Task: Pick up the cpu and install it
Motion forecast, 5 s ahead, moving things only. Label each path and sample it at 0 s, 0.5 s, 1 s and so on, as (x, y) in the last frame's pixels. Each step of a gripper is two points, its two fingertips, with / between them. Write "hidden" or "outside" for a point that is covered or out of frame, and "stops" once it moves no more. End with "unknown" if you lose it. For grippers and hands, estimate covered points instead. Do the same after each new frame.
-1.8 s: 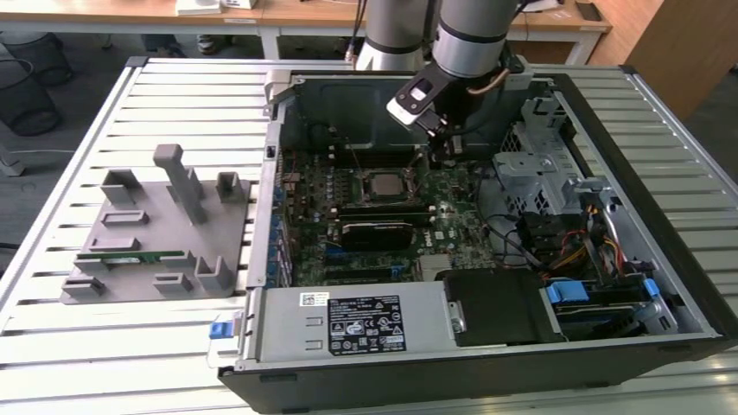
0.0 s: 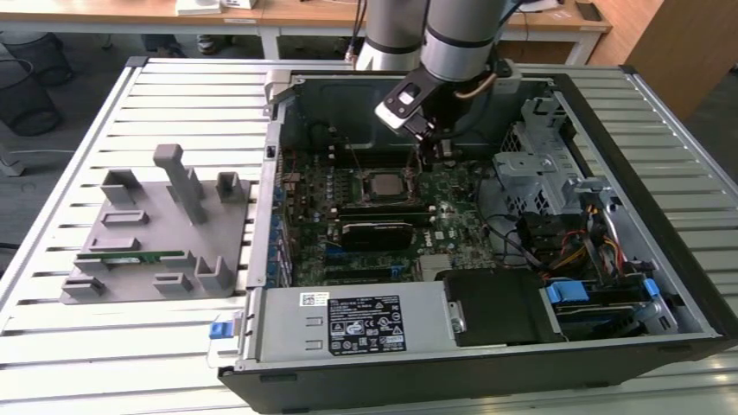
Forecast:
metal CPU socket lever: (412, 160) (411, 160) (410, 160) (409, 160) (405, 160) (401, 160) (398, 161) (396, 161) (394, 162) stops
gripper: (423, 173)/(423, 173) (420, 174)/(420, 174) (417, 175)/(417, 174) (414, 175)/(414, 175) (406, 176)/(405, 176) (399, 177)/(399, 177) (394, 177)/(394, 177) (389, 178)/(389, 178) (385, 179)/(385, 179) (381, 180)/(381, 179) (377, 180)/(377, 180)

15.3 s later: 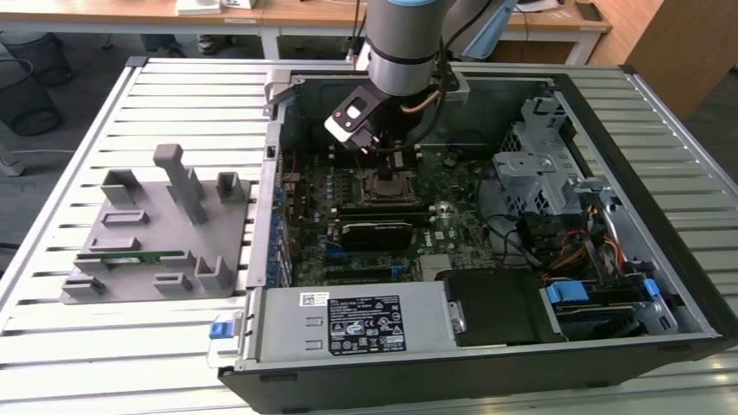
gripper: (384, 182)/(384, 182) (384, 180)/(384, 180) (384, 178)/(384, 178) (385, 176)/(385, 176) (385, 173)/(385, 173) (385, 170)/(385, 170) stops

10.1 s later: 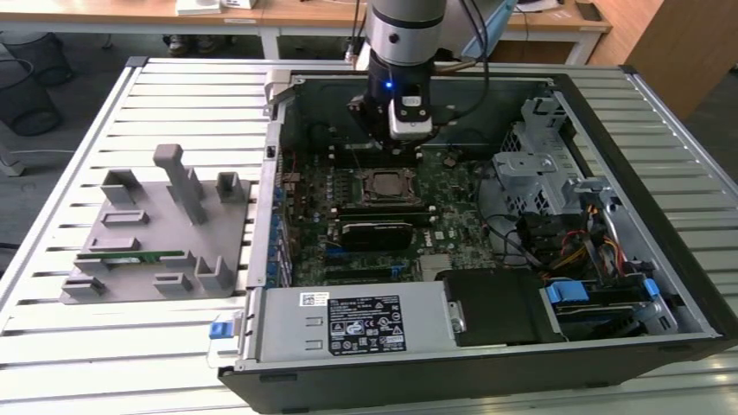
gripper: (387, 165)/(387, 165) (387, 165)/(386, 165) (387, 166)/(386, 165) (386, 166)/(386, 166) (386, 166)/(386, 166) (386, 166)/(386, 166) (384, 166)/(384, 166) (376, 167)/(376, 167) (368, 167)/(368, 167) (362, 167)/(362, 167) (355, 166)/(355, 166)

